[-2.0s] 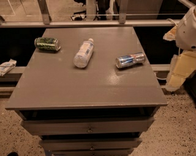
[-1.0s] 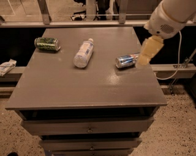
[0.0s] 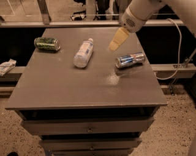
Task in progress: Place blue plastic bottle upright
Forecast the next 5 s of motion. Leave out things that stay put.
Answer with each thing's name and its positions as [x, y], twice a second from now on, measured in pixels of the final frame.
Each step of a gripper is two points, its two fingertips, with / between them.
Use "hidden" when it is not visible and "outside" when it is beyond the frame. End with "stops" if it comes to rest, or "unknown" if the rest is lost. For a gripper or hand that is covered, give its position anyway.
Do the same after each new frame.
clear plastic bottle with blue label: [84, 54] [84, 54] [84, 54] [84, 54] [84, 54] [84, 54] [84, 54] [84, 54] [84, 54] [86, 52] [90, 47]
robot gripper: [110, 51]/[125, 24] [106, 49]/[122, 25] [95, 43]/[115, 25] [87, 36]/[118, 26] [81, 28]/[115, 29] [75, 33]/[110, 35] [71, 39]/[106, 41] [69, 43]/[105, 44] [73, 47]/[100, 48] [79, 48]/[97, 48] [84, 44]/[100, 42]

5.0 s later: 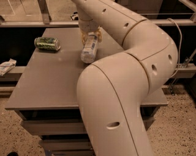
clear plastic bottle with blue label: [90, 47] [97, 36] [102, 35] [106, 37] [111, 40] [108, 44] [106, 48] [97, 49] [96, 45] [101, 43] [108, 43]
blue and silver can: [130, 60] [130, 60] [131, 60] [133, 60] [134, 60] [130, 58] [127, 56] [129, 58] [127, 56] [130, 58] [131, 59]
robot gripper: [84, 44]/[100, 42] [89, 33]/[106, 29] [94, 30]/[110, 25] [98, 30]/[113, 25] [102, 30]/[116, 26] [99, 34]/[113, 29] [96, 39]/[110, 33] [87, 40]/[99, 34] [87, 38]/[98, 32] [92, 35]/[103, 30] [100, 35]/[110, 30]

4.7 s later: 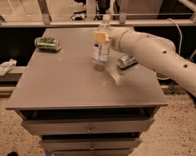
clear plastic bottle with blue label: [102, 42] [110, 43] [118, 44] [118, 44] [117, 44] [119, 45] [119, 45] [118, 44] [113, 42] [108, 39] [102, 41]
blue and silver can: [130, 59] [131, 58] [131, 58] [131, 57] [131, 58] [137, 60] [136, 59] [132, 57] [134, 57] [135, 57] [136, 58]
robot gripper: [94, 34]/[105, 30] [103, 36]/[113, 31] [112, 37]/[122, 32] [112, 37]/[122, 32] [111, 37]/[121, 32] [113, 38]/[125, 32] [113, 39]/[126, 32] [111, 39]/[124, 31] [105, 38]/[119, 28] [99, 36]/[113, 25] [93, 39]/[108, 26]

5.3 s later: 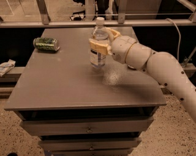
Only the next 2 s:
clear plastic bottle with blue label: [99, 44] [97, 47] [94, 50] stops
robot gripper: [89, 42]/[104, 29] [87, 46]/[102, 32] [84, 49]/[99, 35] [83, 51]/[98, 35] [81, 55]/[99, 36]

